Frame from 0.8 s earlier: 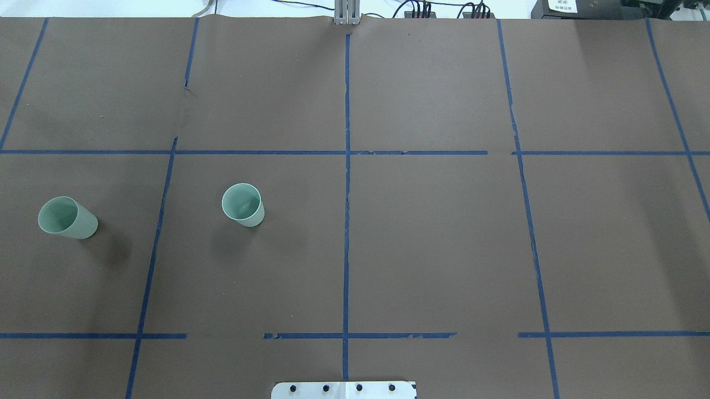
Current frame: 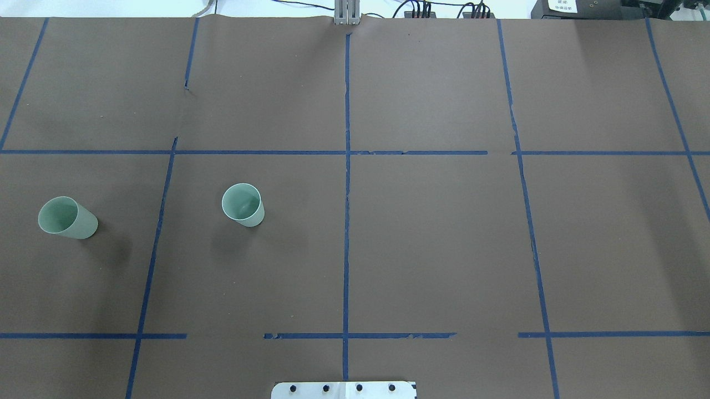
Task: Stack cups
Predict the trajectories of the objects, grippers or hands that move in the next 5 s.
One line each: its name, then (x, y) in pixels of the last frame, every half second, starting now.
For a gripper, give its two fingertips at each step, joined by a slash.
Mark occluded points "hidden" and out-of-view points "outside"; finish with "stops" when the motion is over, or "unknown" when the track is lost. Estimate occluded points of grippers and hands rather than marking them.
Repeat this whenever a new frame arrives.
pale green cup: (68, 218) (68, 218) (68, 218) (68, 218) (71, 211) (75, 204) (94, 196) (151, 187) (207, 179) (232, 178) (236, 190)
robot's left gripper: outside outside outside/(33, 182) (14, 195)/(56, 194) (29, 207)/(64, 207) (50, 210)/(53, 210) (65, 183)/(66, 183) (145, 152)/(147, 152) (201, 178)/(202, 177) (210, 182)/(211, 181) (215, 194)/(217, 194)

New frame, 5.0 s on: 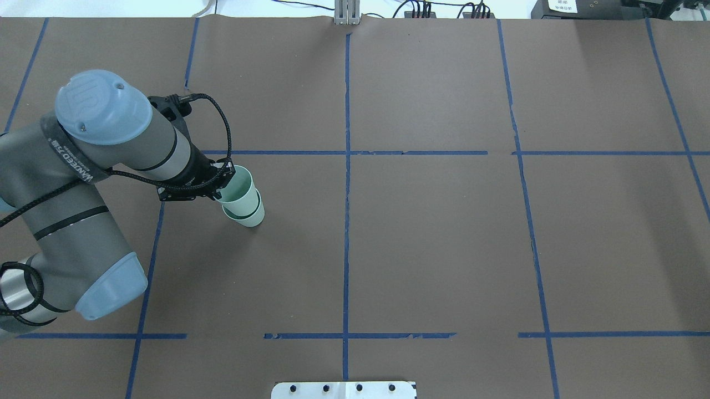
robot's left gripper: (215, 194)/(217, 194) (199, 202)/(228, 191) (159, 204)/(207, 194) (23, 179)/(71, 188) outside outside outside stops

